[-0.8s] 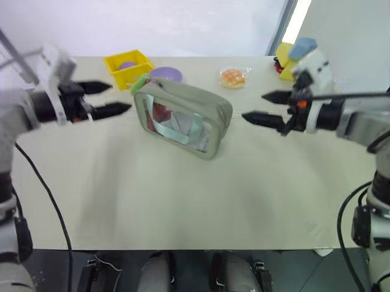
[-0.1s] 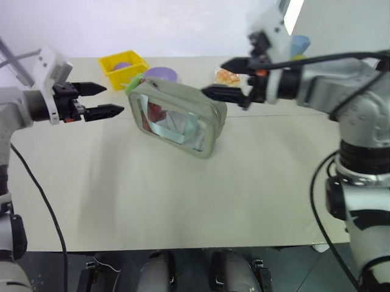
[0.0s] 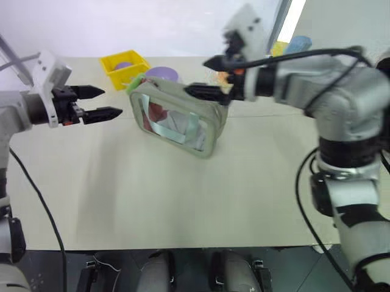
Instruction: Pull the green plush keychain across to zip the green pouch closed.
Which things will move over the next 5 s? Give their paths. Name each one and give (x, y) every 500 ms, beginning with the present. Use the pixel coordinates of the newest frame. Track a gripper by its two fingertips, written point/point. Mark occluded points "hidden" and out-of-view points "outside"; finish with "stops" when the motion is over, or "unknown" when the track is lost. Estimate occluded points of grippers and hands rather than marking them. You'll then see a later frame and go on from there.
green pouch with clear window: (179, 117) (179, 118) (178, 122) (178, 127) (177, 130) (178, 129) (177, 130) (175, 130) stops
green plush ring keychain: (135, 84) (136, 85) (132, 94) (128, 104) (125, 111) (125, 110) (126, 111) (135, 96) (151, 87) (161, 96) (163, 99)
left gripper: (105, 92)/(123, 111) (104, 92)/(125, 113) (103, 88)/(124, 109) (101, 85)/(122, 106) (96, 83)/(118, 103) (94, 87)/(114, 106) (111, 97)/(123, 110) (130, 86)/(135, 93) (147, 73)/(150, 81) (127, 74)/(138, 95) (118, 96)/(130, 117)
right gripper: (202, 64)/(183, 89) (174, 102)/(167, 120) (178, 106)/(173, 125) (181, 110)/(179, 131) (192, 109)/(192, 131) (210, 113)/(207, 126) (208, 124)/(205, 130) (206, 123)/(203, 130) (205, 121)/(202, 128) stops

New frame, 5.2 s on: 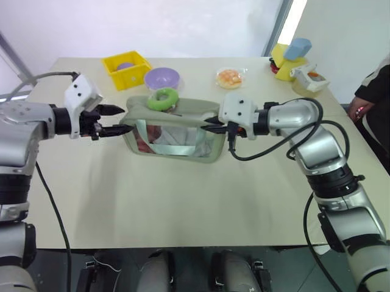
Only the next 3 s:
green plush ring keychain: (163, 99) (164, 100) (165, 100) (166, 101) (214, 76) (243, 130) (235, 142)
left gripper: (126, 111)/(135, 128) (127, 116)/(132, 122) (127, 117)/(133, 123) (127, 119)/(133, 125) (127, 118)/(133, 123) stops
right gripper: (204, 120)/(200, 127) (201, 116)/(199, 129) (183, 66)/(172, 80) (177, 89)/(165, 100) (223, 67)/(218, 72) (250, 124)/(246, 131) (238, 135)/(233, 142)

